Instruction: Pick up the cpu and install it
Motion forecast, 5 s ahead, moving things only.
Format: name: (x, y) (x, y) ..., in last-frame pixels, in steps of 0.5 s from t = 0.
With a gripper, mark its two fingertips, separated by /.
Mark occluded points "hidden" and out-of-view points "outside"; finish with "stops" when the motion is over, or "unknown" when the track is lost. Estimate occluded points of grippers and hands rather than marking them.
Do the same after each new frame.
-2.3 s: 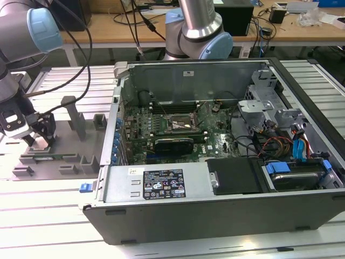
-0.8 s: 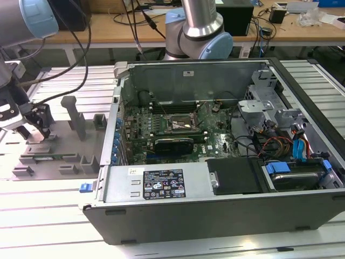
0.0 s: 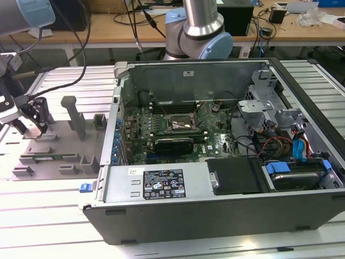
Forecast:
silver square CPU: (32, 132) (30, 129) (27, 126) (21, 116) (16, 108) (14, 103) (11, 99) (9, 95) (6, 91) (4, 87) (2, 81)
gripper: (46, 134)/(28, 135) (44, 131)/(26, 133) (42, 129)/(24, 130) (40, 125)/(22, 126) (31, 111)/(12, 112) (29, 107)/(9, 108) (27, 103)/(6, 104) (24, 99)/(4, 100) (22, 95)/(1, 96) (20, 91)/outside (17, 87)/outside

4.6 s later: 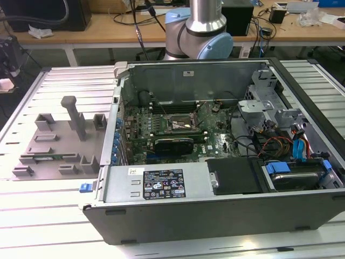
silver square CPU: (3, 86) (1, 80) (0, 75) (0, 70) (3, 69) (9, 69) (16, 69) (30, 68) (38, 68) (47, 68) (56, 67)
gripper: (19, 90)/outside (17, 86)/outside (13, 79)/outside (11, 75)/outside (17, 75)/outside (25, 74)/(3, 76) (34, 74)/(12, 76) (47, 73)/(25, 75) (54, 73)/(32, 75) (63, 73)/(41, 74) (72, 72)/(50, 74)

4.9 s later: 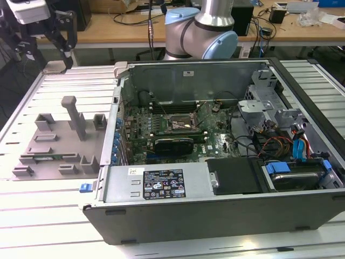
silver square CPU: (54, 67) (61, 67) (68, 67) (74, 67) (82, 67) (91, 66) (100, 66) (107, 65) (115, 65) (125, 65) (134, 65)
gripper: (70, 73)/(48, 74) (78, 72)/(56, 74) (84, 72)/(62, 74) (91, 72)/(69, 73) (98, 71)/(76, 73) (104, 71)/(83, 73) (113, 71)/(92, 72) (120, 71)/(98, 72) (127, 70)/(105, 72) (133, 70)/(112, 72) (141, 70)/(120, 71)

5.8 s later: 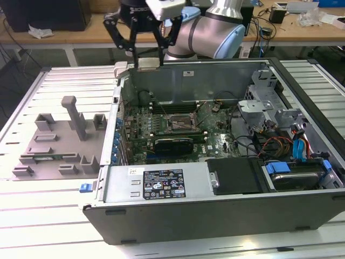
silver square CPU: (149, 64) (161, 64) (173, 63) (179, 64) (180, 67) (180, 69) (180, 74) (179, 79) (179, 84) (179, 88) (178, 93)
gripper: (160, 69)/(138, 71) (171, 69)/(150, 70) (183, 68)/(162, 70) (190, 68)/(169, 69) (190, 70)/(169, 72) (190, 74)/(169, 76) (189, 79)/(169, 80) (189, 82)/(170, 84) (188, 87)/(169, 88) (188, 91)/(169, 93) (188, 96)/(169, 98)

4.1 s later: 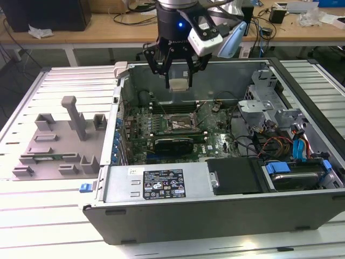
silver square CPU: (179, 85) (179, 89) (178, 94) (178, 98) (177, 100) (177, 102) (177, 104) (176, 107) (176, 110) stops
gripper: (188, 88)/(169, 90) (188, 92)/(169, 94) (188, 97)/(169, 99) (187, 100)/(169, 102) (186, 102)/(169, 103) (186, 104)/(169, 105) (185, 106)/(169, 107) (185, 109)/(168, 110) (184, 111)/(168, 113) stops

